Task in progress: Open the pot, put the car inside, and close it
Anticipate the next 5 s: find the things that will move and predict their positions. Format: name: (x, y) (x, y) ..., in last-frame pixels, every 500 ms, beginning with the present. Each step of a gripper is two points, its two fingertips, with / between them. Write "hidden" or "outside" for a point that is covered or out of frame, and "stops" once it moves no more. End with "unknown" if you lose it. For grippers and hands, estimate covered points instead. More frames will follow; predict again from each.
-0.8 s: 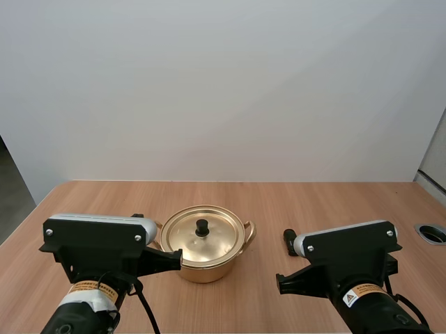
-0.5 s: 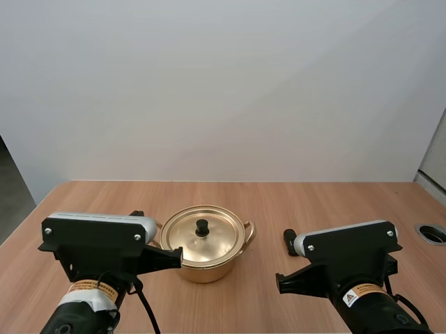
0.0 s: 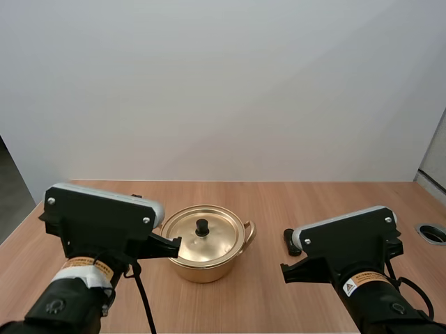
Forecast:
gold pot lid with black knob: (202, 235) (202, 235) (202, 235) (202, 235) (202, 235) (202, 235) (201, 234) (200, 222) (202, 168) (202, 120) (201, 77)
black toy car: (292, 242) (292, 242) (292, 242) (292, 242) (292, 242) (292, 242) (292, 242) (292, 242) (292, 243) (266, 230) (220, 220)
robot's left gripper: (136, 202)/(136, 202) (151, 200)/(151, 200) (179, 208)/(180, 209) (200, 190)/(216, 194) (208, 205)/(228, 227) (197, 207)/(221, 225) (198, 216)/(213, 226) (199, 206)/(209, 213) (201, 155)/(212, 162) (186, 110)/(199, 118) (188, 57)/(204, 63)
robot's right gripper: (320, 234)/(320, 234) (332, 201)/(332, 201) (316, 204)/(317, 204) (302, 205)/(318, 202) (300, 213)/(317, 209) (299, 214)/(317, 210) (299, 219)/(317, 215) (286, 235)/(305, 230) (280, 247)/(301, 242) (278, 212)/(292, 208) (209, 220)/(221, 212)

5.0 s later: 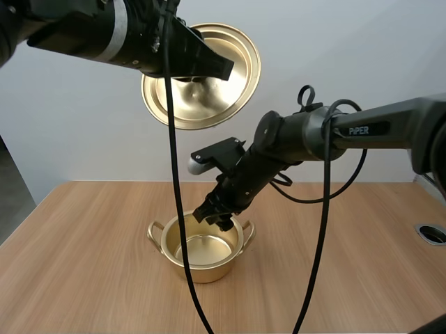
gold pot lid with black knob: (201, 77) (197, 87) (199, 148) (198, 201) (197, 233) stops
black toy car: (220, 220) (216, 241) (215, 241) hidden hidden hidden hidden hidden hidden hidden hidden
robot's left gripper: (188, 57)/(204, 63) (185, 66)/(201, 71) (191, 129)/(204, 134) (199, 202)/(210, 206) (191, 210)/(209, 218) (194, 169)/(194, 169) (171, 130)/(171, 130) (125, 175)/(125, 175) (125, 208)/(125, 208) (140, 231)/(140, 231) (141, 231)/(141, 231)
robot's right gripper: (209, 220)/(221, 212) (211, 227)/(224, 219) (277, 183)/(277, 183) (289, 176)/(289, 176) (288, 176)/(288, 176) (275, 163)/(275, 163) (270, 158)/(270, 158) (278, 182)/(278, 182) (302, 197)/(302, 197) (310, 211)/(310, 211) (314, 218)/(314, 218)

